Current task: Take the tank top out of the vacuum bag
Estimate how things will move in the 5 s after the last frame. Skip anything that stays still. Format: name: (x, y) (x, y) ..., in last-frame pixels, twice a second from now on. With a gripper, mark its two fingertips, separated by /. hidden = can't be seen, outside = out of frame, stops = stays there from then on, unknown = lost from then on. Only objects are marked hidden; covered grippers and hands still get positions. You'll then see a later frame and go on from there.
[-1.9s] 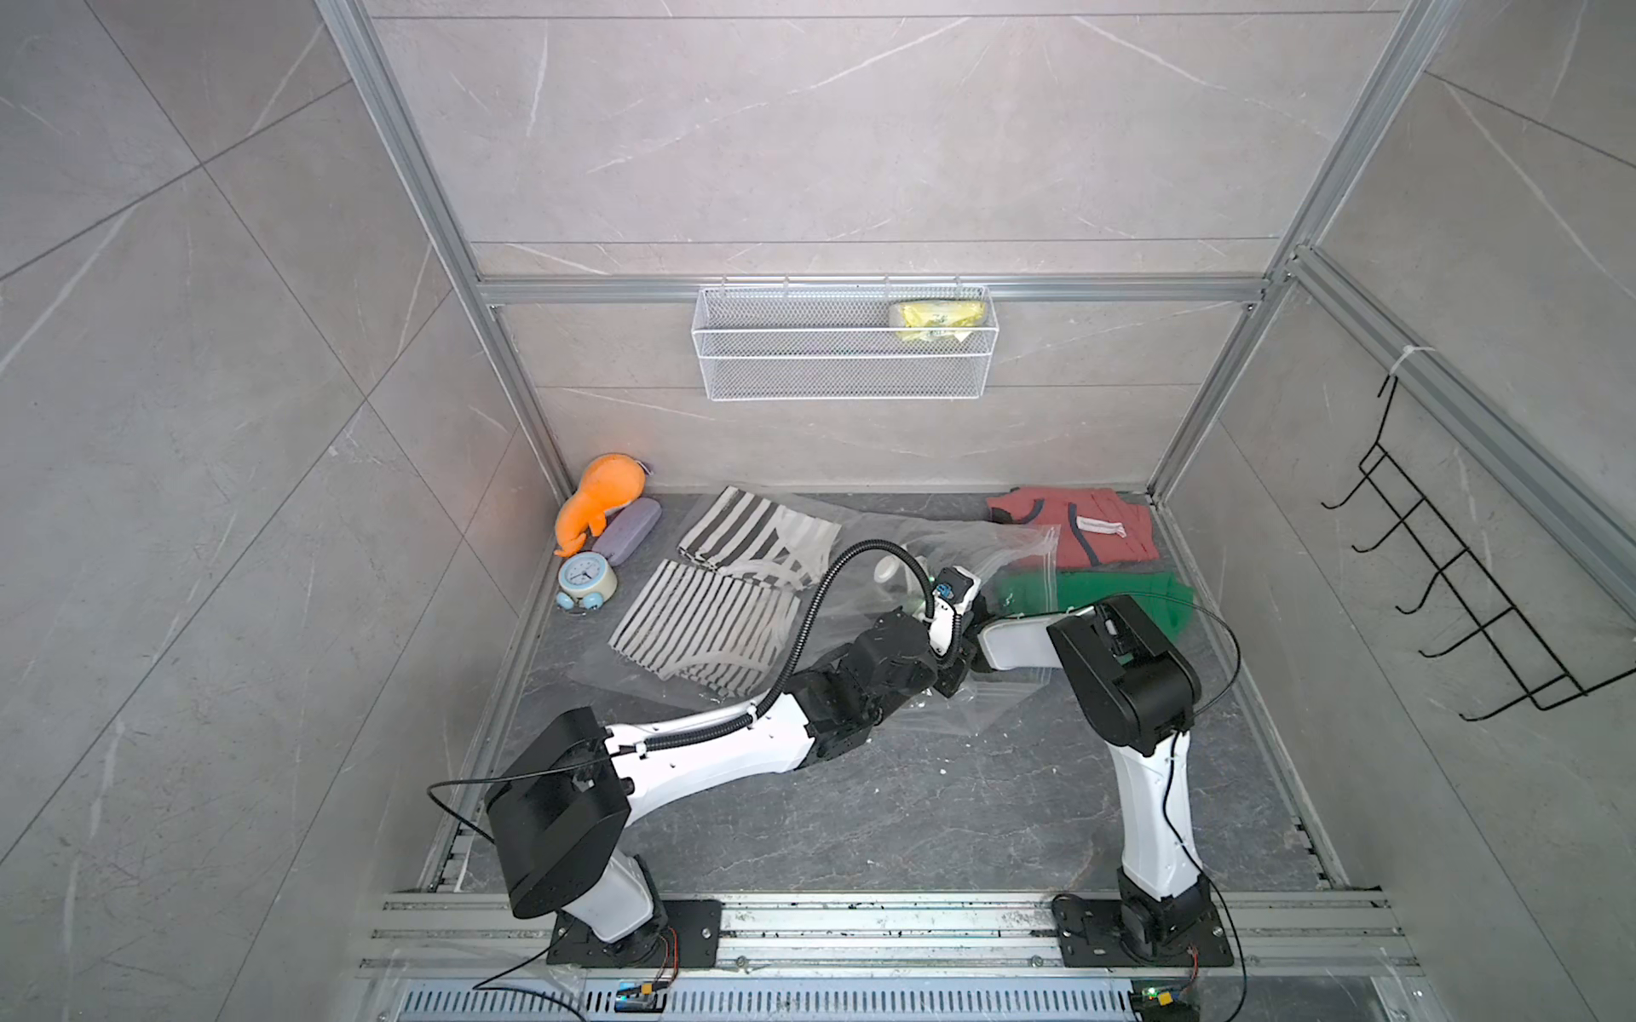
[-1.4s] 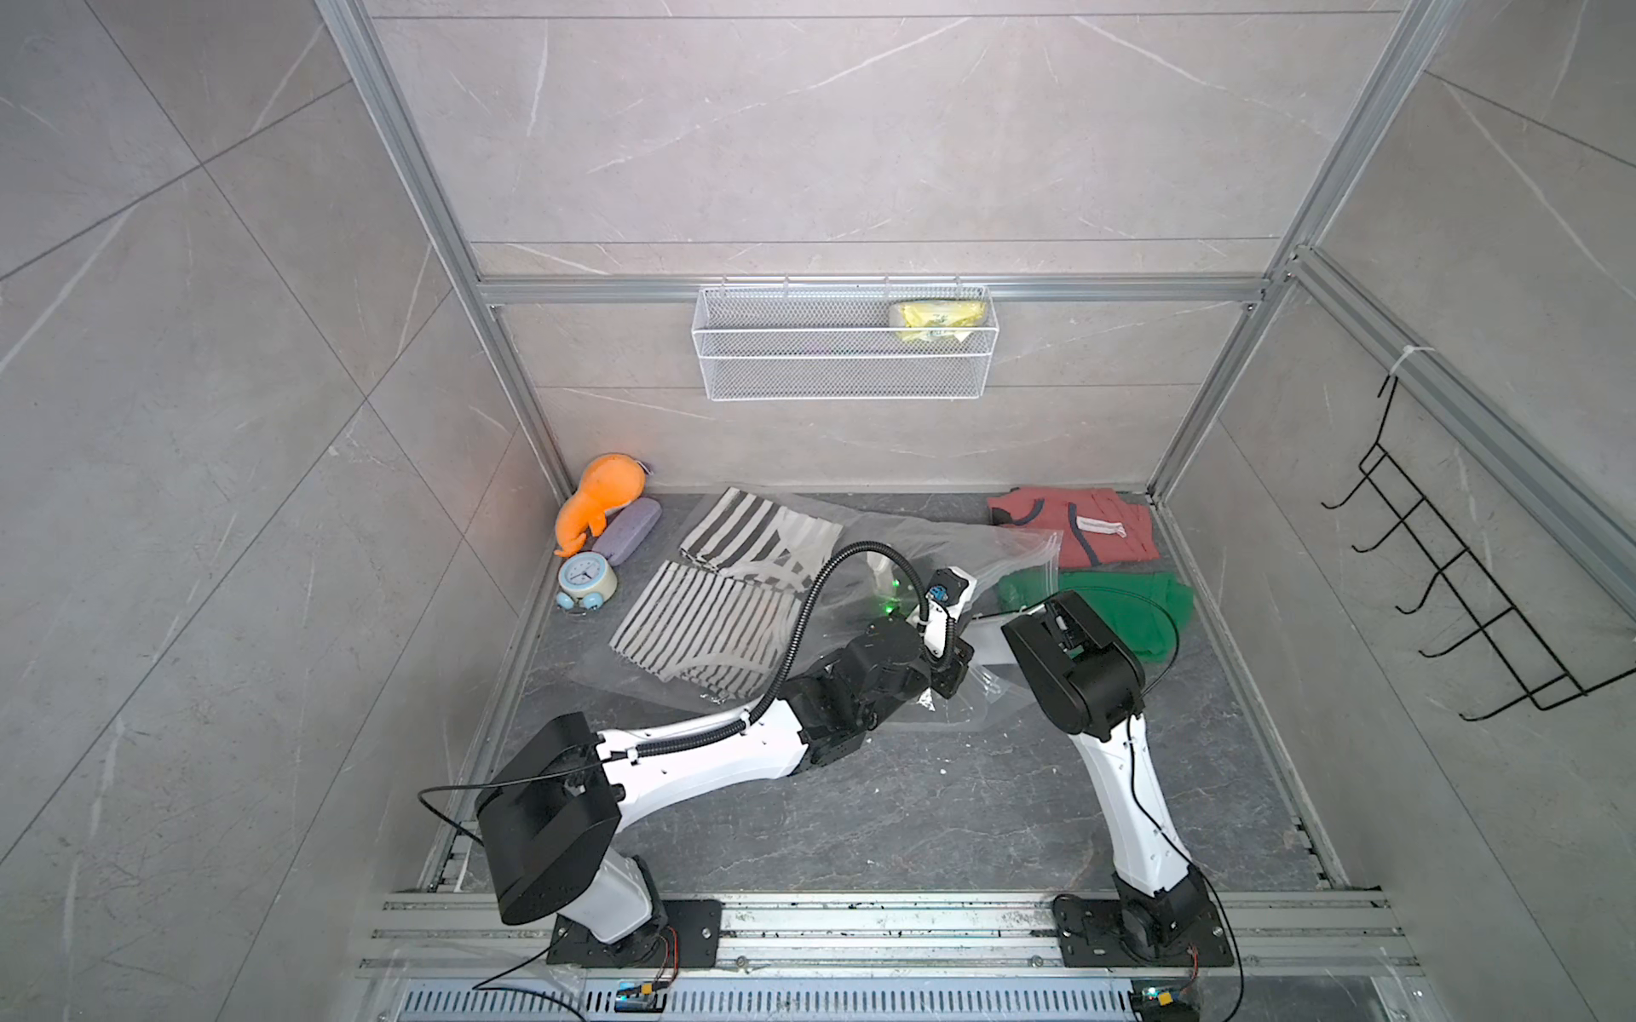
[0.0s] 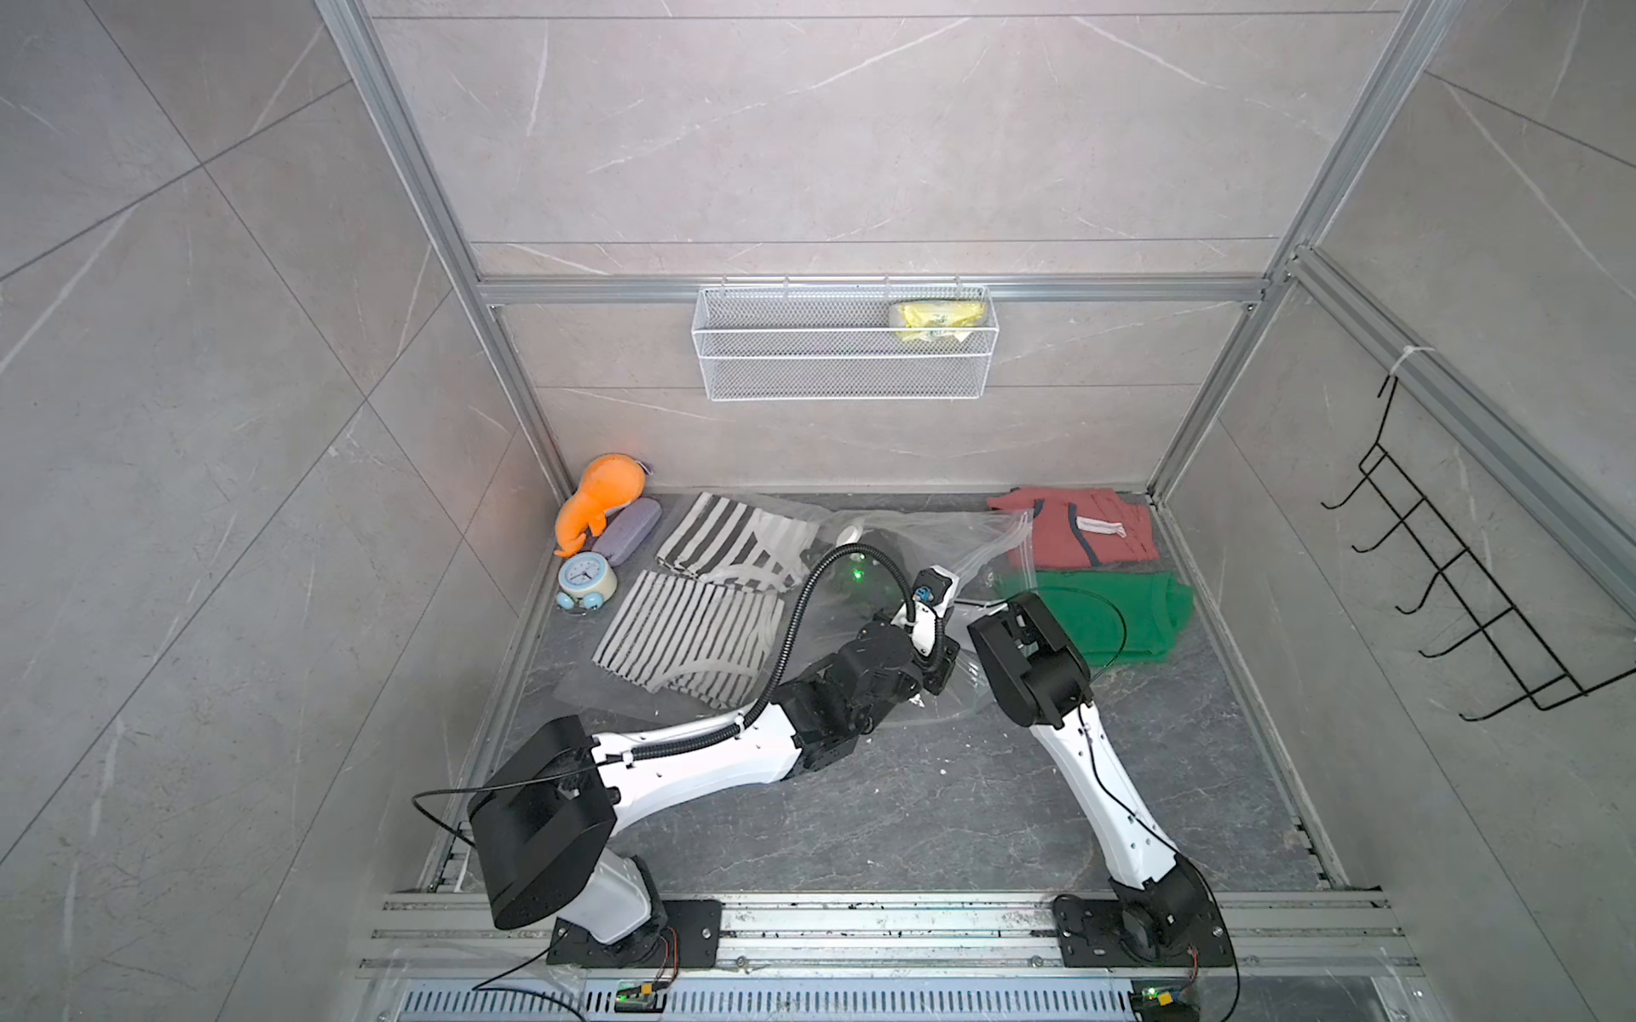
wide-striped black and white tank top: (739, 542) (724, 546) (722, 547) (731, 549) (754, 560) (782, 570) (821, 585) (867, 600) (887, 608) (882, 607) (871, 604)
robot's left gripper: (953, 611)/(954, 612) (944, 615)/(944, 615) (939, 613)/(940, 613) (936, 615)/(937, 616) (933, 622)/(934, 622) stops
robot's right gripper: (801, 554)/(811, 566) (786, 560)/(796, 571) (785, 570)/(786, 571) (793, 584)/(794, 585) (817, 604)/(818, 605) (848, 607)/(849, 608) (893, 615)/(894, 616) (937, 619)/(938, 620) (955, 641)/(972, 655) (942, 641)/(965, 659) (924, 636)/(941, 647)

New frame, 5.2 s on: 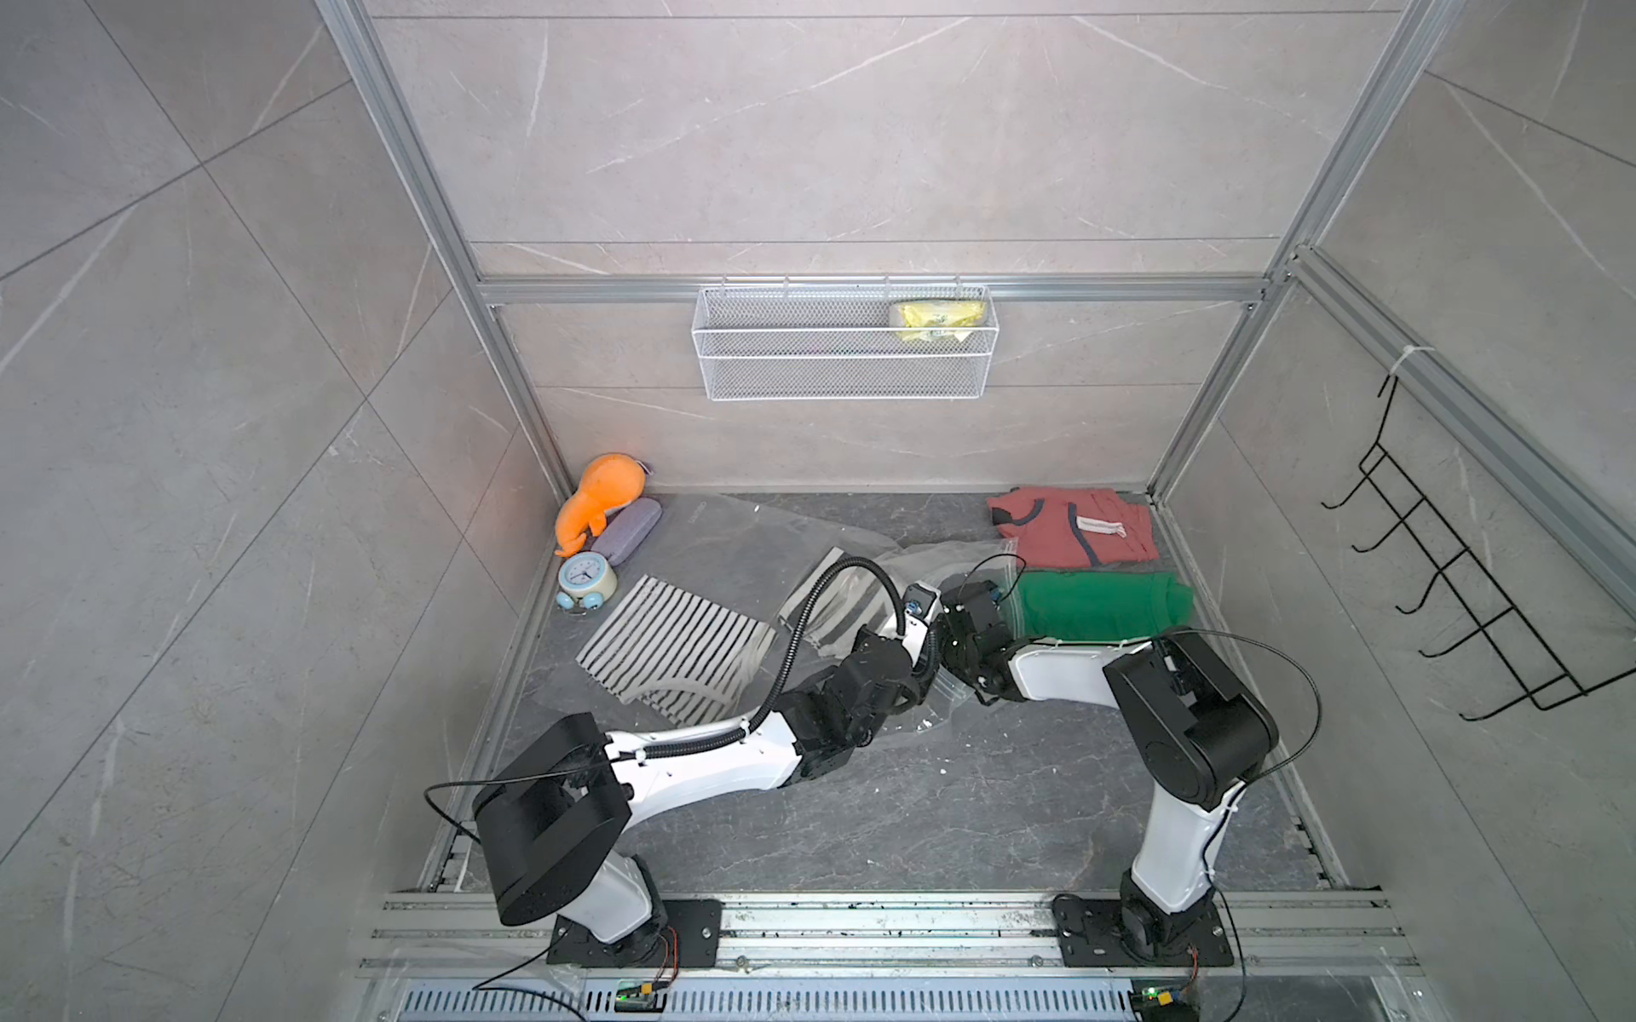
wide-striped black and white tank top: (867, 603) (854, 598) (890, 606) (926, 620) (964, 639) (1002, 659) (1043, 676) (1086, 686) (1114, 691) (1123, 691) (1131, 692)
robot's right gripper: (927, 638)/(933, 643) (916, 622)/(918, 623) (947, 604)/(949, 606) (986, 602)/(988, 604) (1019, 605)/(1021, 607) (1066, 634)/(1069, 637) (1140, 677)/(1145, 679) (1179, 682)/(1184, 683) (1196, 680)/(1200, 681) (1204, 665)/(1208, 667) (1206, 667)/(1211, 669)

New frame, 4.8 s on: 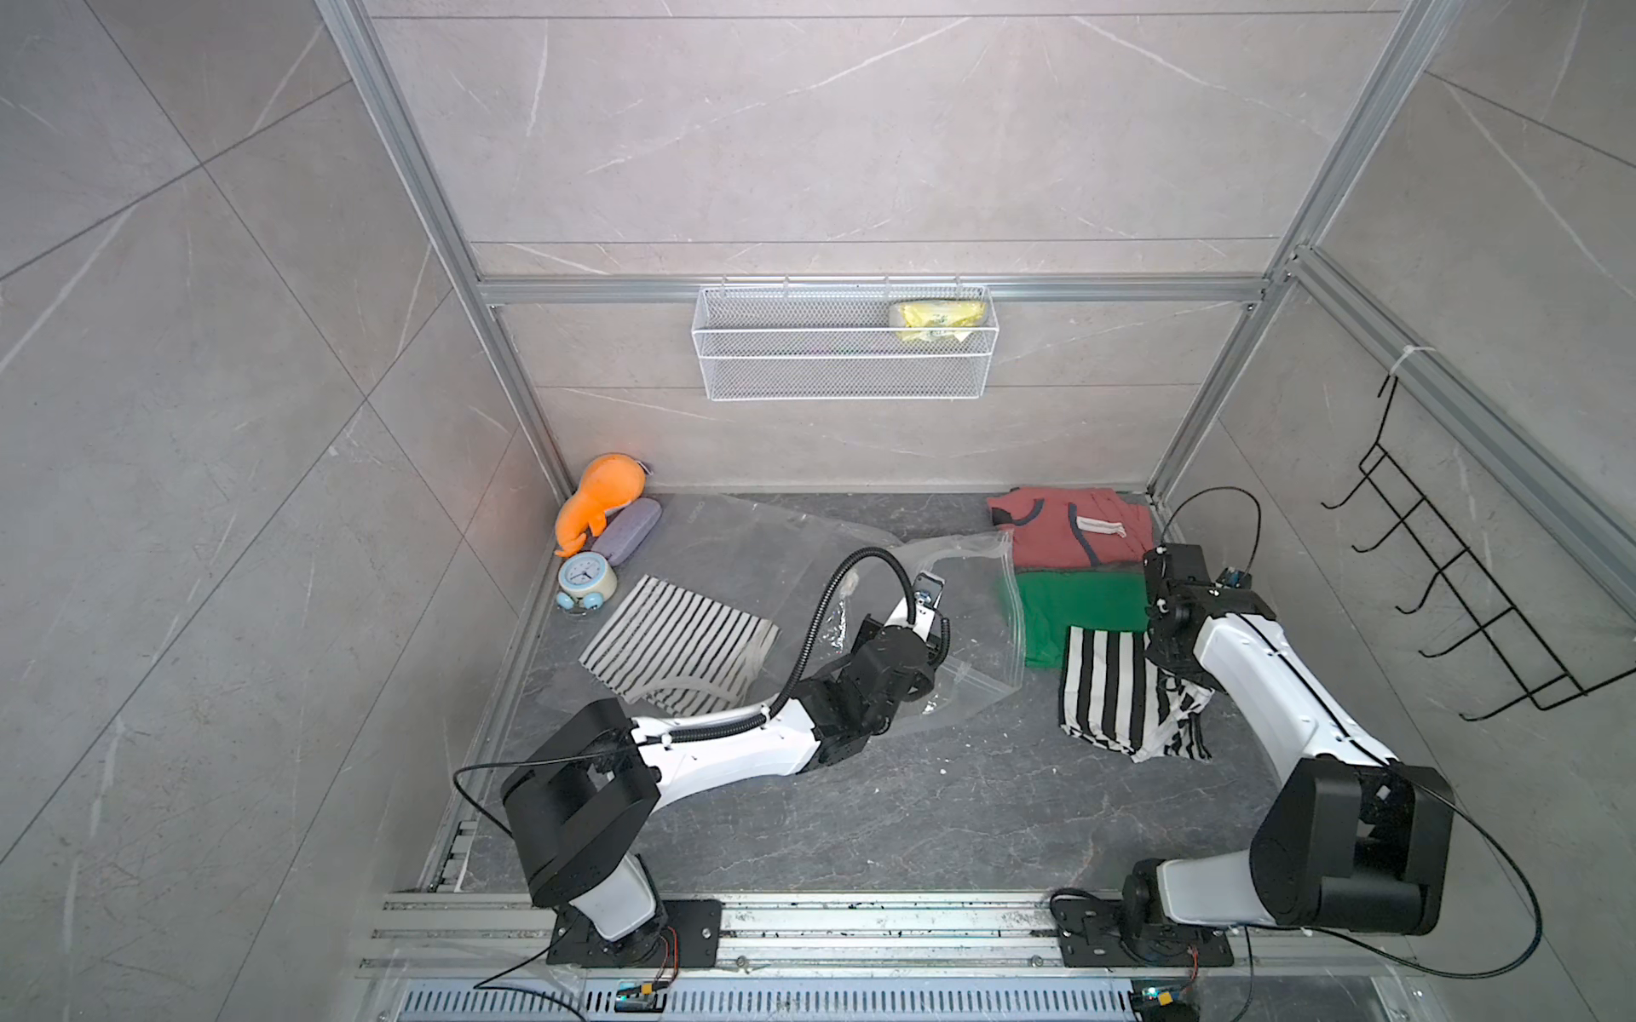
wide-striped black and white tank top: (1132, 692) (1130, 692) (1150, 703) (1150, 715) (1150, 715) (1150, 715) (1146, 715) (1151, 728) stops
robot's left gripper: (916, 609)/(917, 610) (920, 599)/(921, 600) (914, 596)/(915, 596) (881, 586)/(882, 586) (875, 596)/(875, 597) (868, 603)/(869, 604) (882, 596)/(883, 596) (879, 597)/(880, 598) (870, 599)/(871, 600) stops
robot's right gripper: (1210, 668)/(1215, 670) (1194, 667)/(1214, 677) (1173, 644)/(1212, 665) (1074, 664)/(1109, 678) (1061, 699)/(1091, 711) (1057, 700)/(1080, 712) (1050, 710)/(1071, 724) (1061, 713)/(1086, 727) (1050, 697)/(1075, 707) (1072, 708)/(1105, 722) (1151, 703)/(1180, 729)

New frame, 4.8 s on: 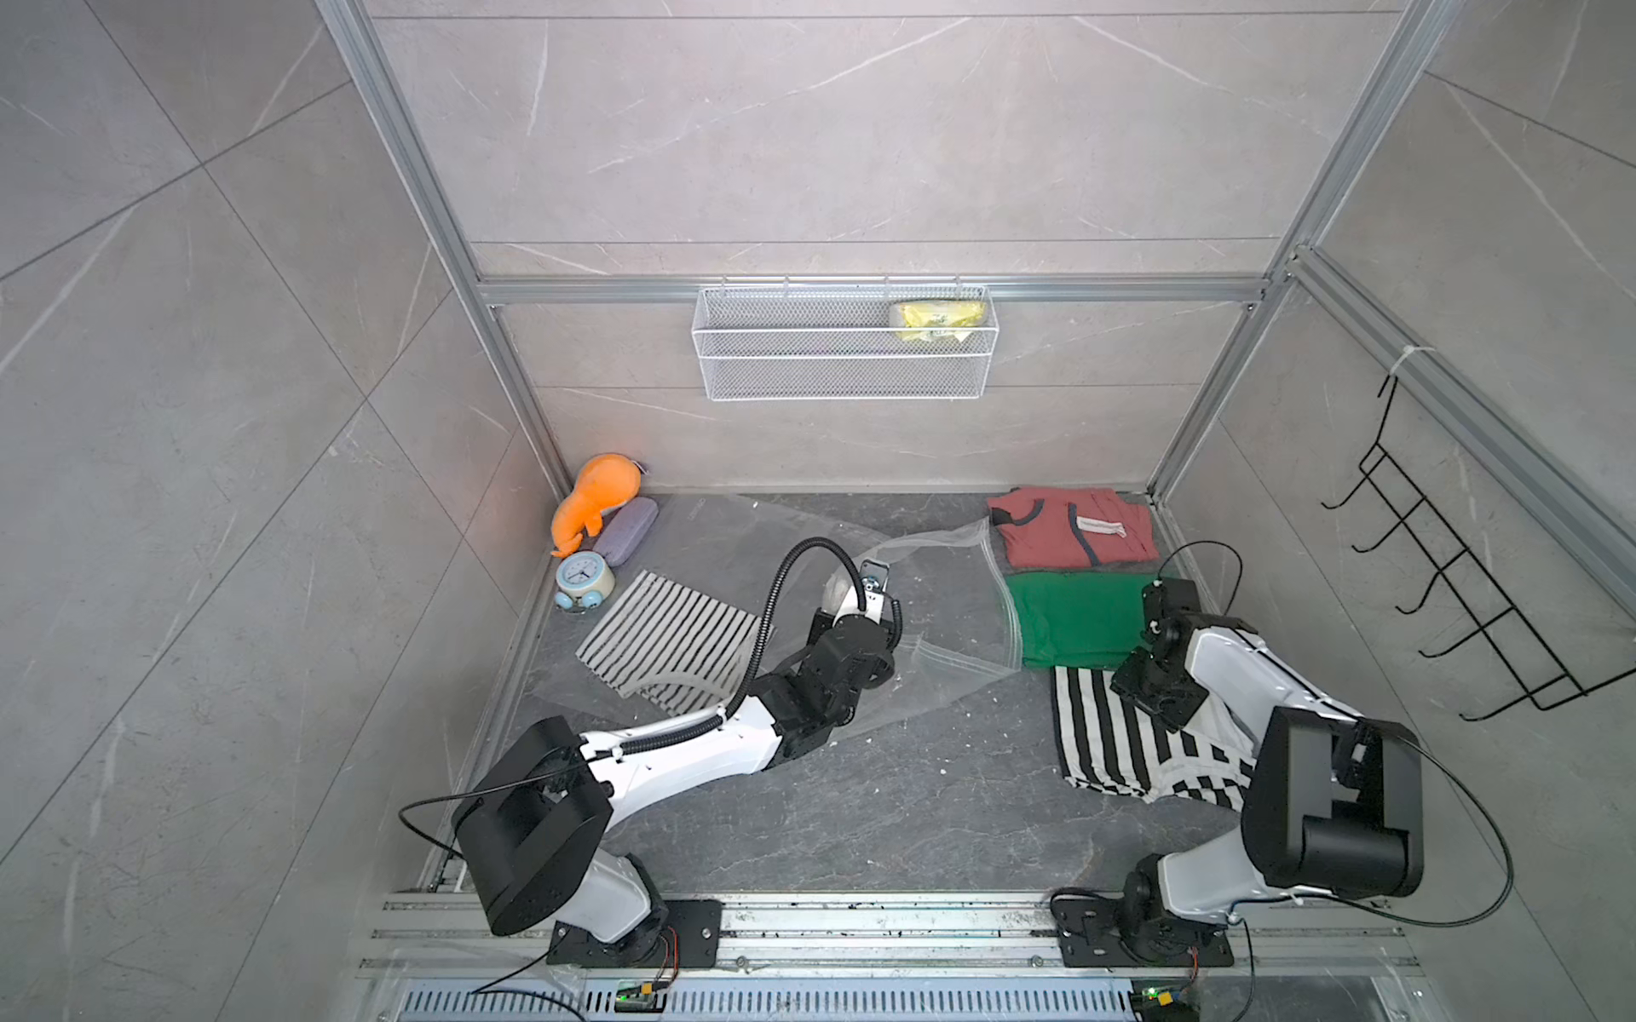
clear plastic vacuum bag: (777, 616) (777, 616) (777, 616) (777, 616) (777, 613) (780, 613) (795, 611) (807, 609) (819, 612) stops
thin-striped black and white tank top: (672, 641) (672, 641) (672, 641) (672, 641) (672, 641) (675, 639) (685, 641) (688, 629) (696, 626) stops
robot's left gripper: (864, 598)/(864, 598) (860, 595)/(861, 596) (859, 597)/(861, 598) (876, 597)/(877, 598) (887, 595)/(888, 596) (910, 606)/(911, 607) (930, 602)/(931, 603) (937, 616)/(938, 616) (952, 626)/(953, 627) stops
robot's right gripper: (1129, 697)/(1161, 720) (1155, 702)/(1180, 728) (1159, 679)/(1183, 705) (962, 607)/(972, 612) (904, 644)/(912, 646) (888, 640)/(898, 641) (850, 644)/(861, 645) (802, 656)/(812, 659) (793, 641)/(803, 646) (792, 643)/(806, 651) (773, 635)/(787, 646)

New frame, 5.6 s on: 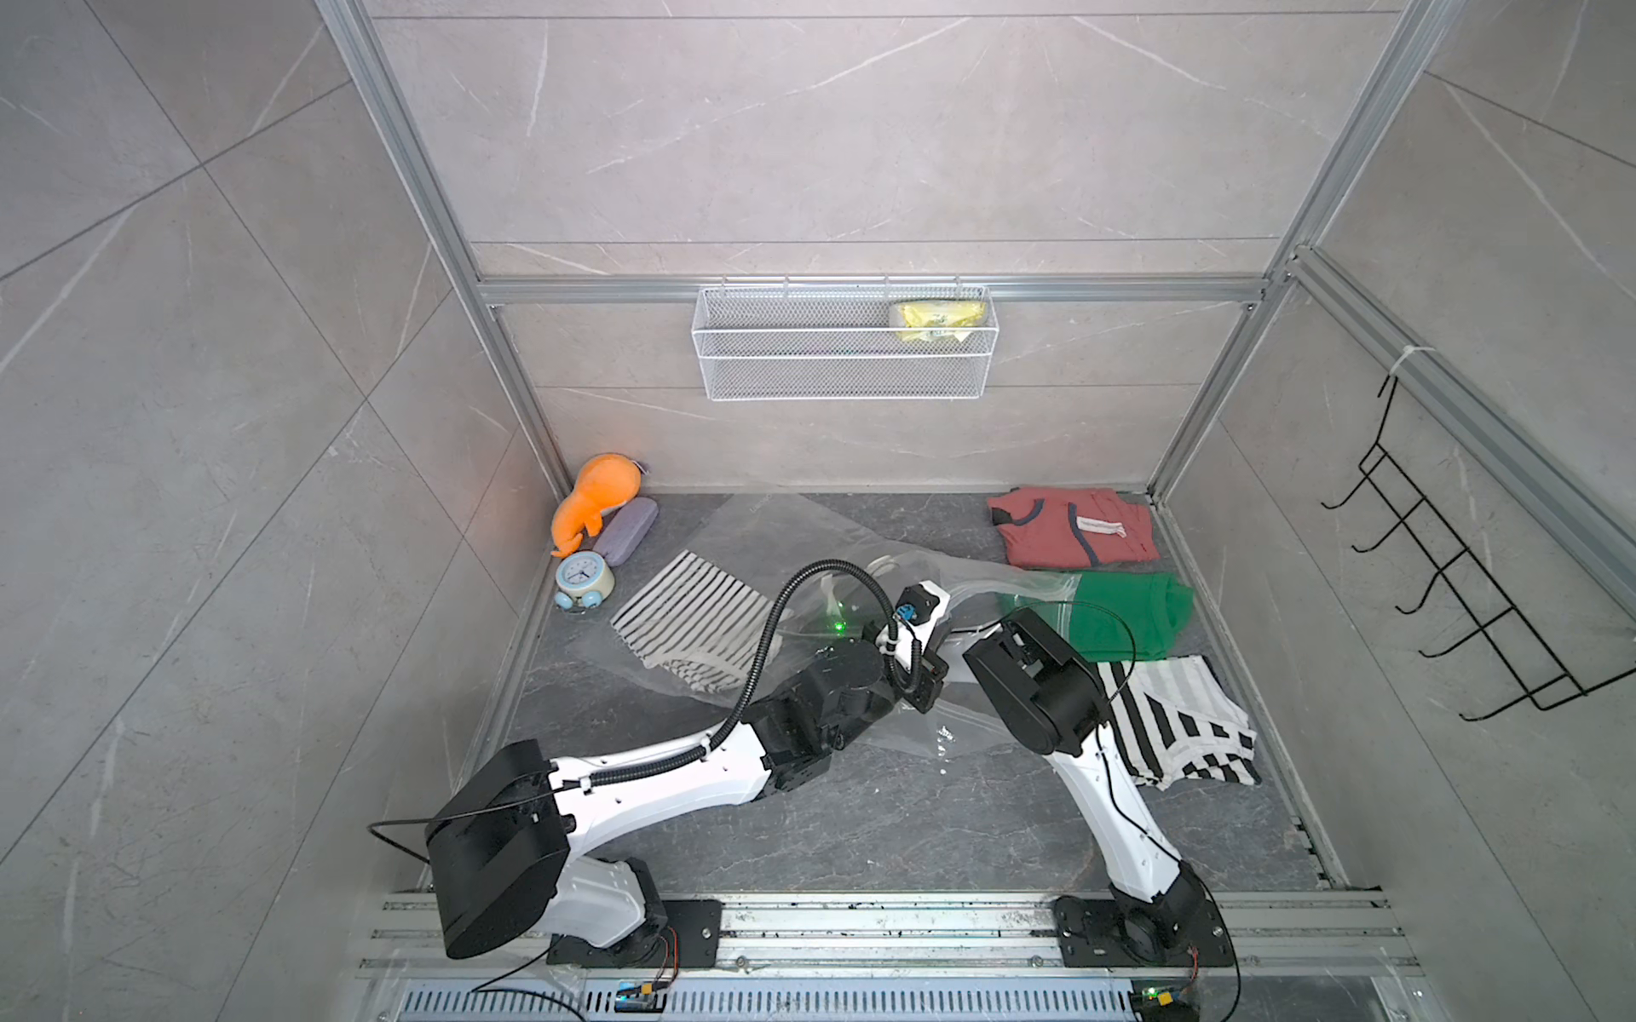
clear plastic vacuum bag: (823, 613) (823, 619) (823, 623) (825, 623) (827, 623) (832, 625) (833, 628) (831, 629) (828, 629) (842, 640) (855, 644)
thin-striped black and white tank top: (700, 623) (717, 628) (764, 626) (828, 621) (894, 620) (914, 623) (919, 625) (913, 620) (906, 614) (929, 630) (964, 648)
robot's left gripper: (953, 625)/(954, 626) (936, 624)/(937, 624) (925, 623)/(926, 624) (922, 623)/(923, 623) (920, 625)/(921, 625) (926, 633)/(927, 634) (937, 637)/(938, 638) (938, 637)/(939, 638) (938, 637)/(939, 638) (878, 587)/(927, 618) (798, 573)/(838, 579)
robot's right gripper: (777, 629)/(778, 630) (795, 637)/(796, 638) (841, 630)/(842, 631) (906, 625)/(907, 626) (966, 611)/(967, 613) (978, 626)/(1000, 640) (976, 689)/(1003, 711) (954, 659)/(972, 679) (948, 650)/(949, 652) (962, 635)/(964, 637) (1008, 646)/(1011, 648)

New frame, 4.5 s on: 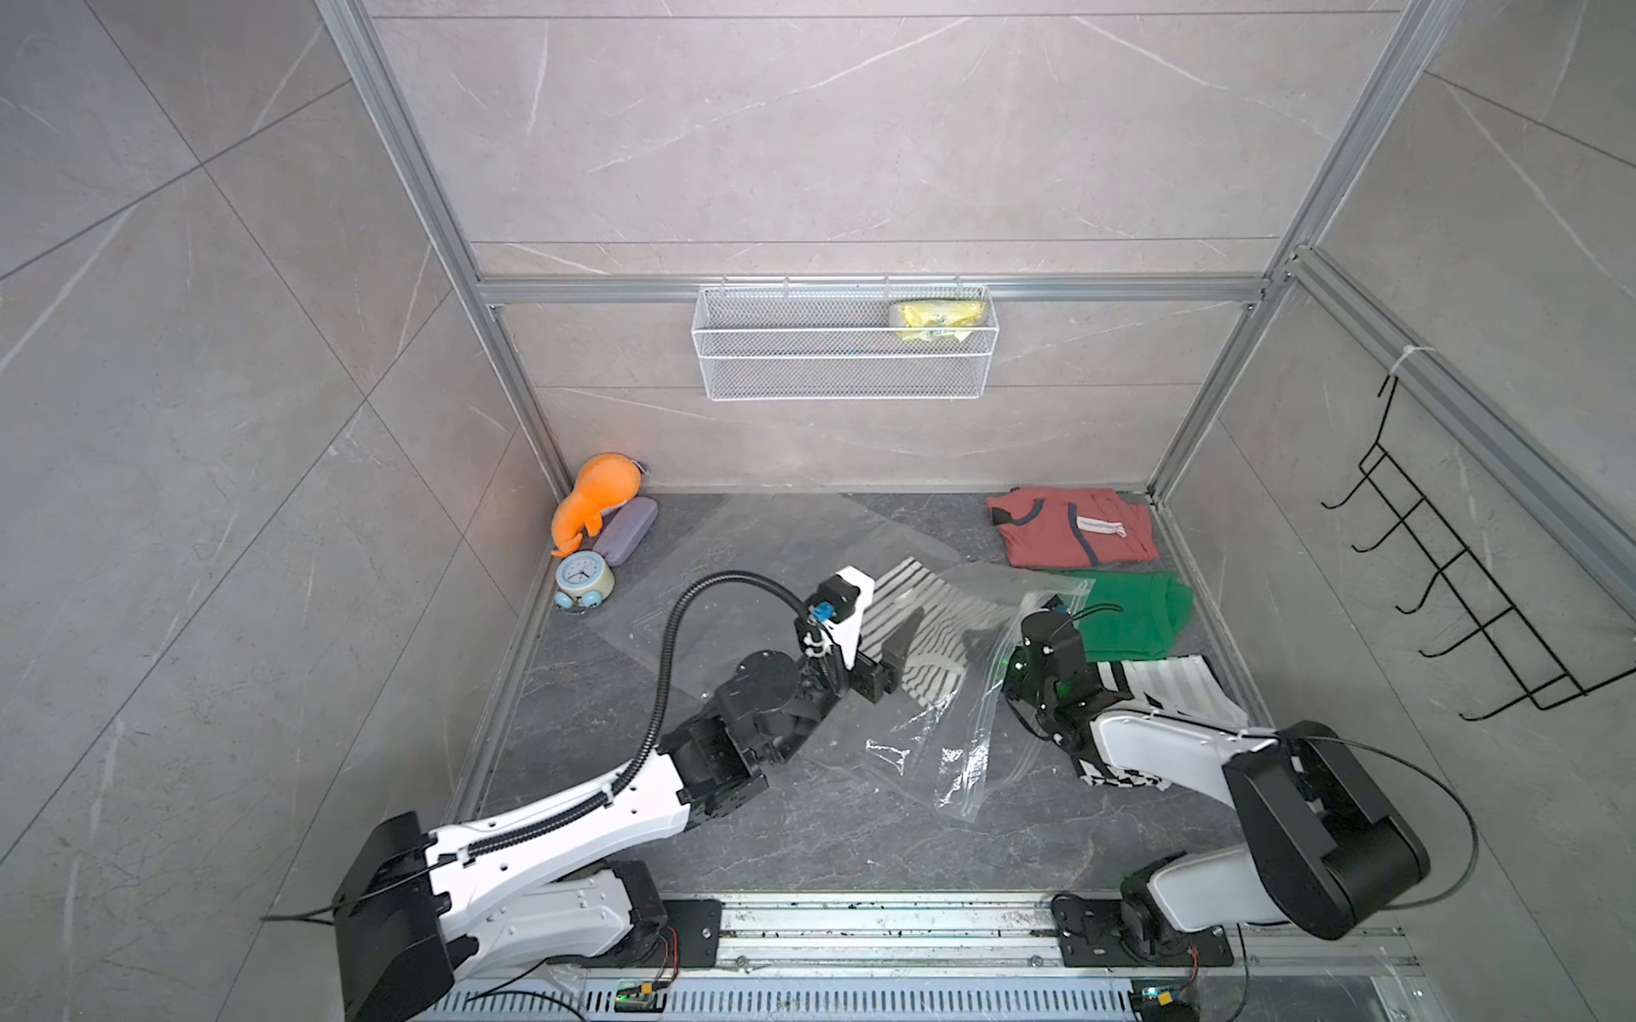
clear plastic vacuum bag: (844, 641) (856, 644) (870, 655) (872, 668) (867, 682) (864, 687) (864, 687) (855, 693) (834, 696) (820, 700) (823, 705)
thin-striped black and white tank top: (930, 631) (966, 649) (1077, 659) (1060, 613) (992, 544) (963, 522) (974, 525) (973, 523) (894, 516) (839, 528) (878, 559)
robot's left gripper: (869, 580)/(919, 610) (799, 573)/(838, 579) (783, 540)/(805, 539) (758, 571)/(774, 568) (753, 639)/(754, 639) (753, 624)/(754, 624) (792, 554)/(793, 554) (763, 583)/(764, 583) (717, 614)/(717, 613) (706, 609)/(706, 609) (704, 621)/(705, 620)
robot's right gripper: (964, 636)/(966, 638) (1011, 646)/(1014, 648) (1080, 632)/(1084, 635) (1154, 528)/(1158, 530) (1010, 495)/(1013, 497) (963, 470)/(967, 471) (994, 459)/(997, 460) (990, 474)/(993, 475) (895, 472)/(898, 473) (846, 484)/(849, 484) (930, 533)/(933, 533)

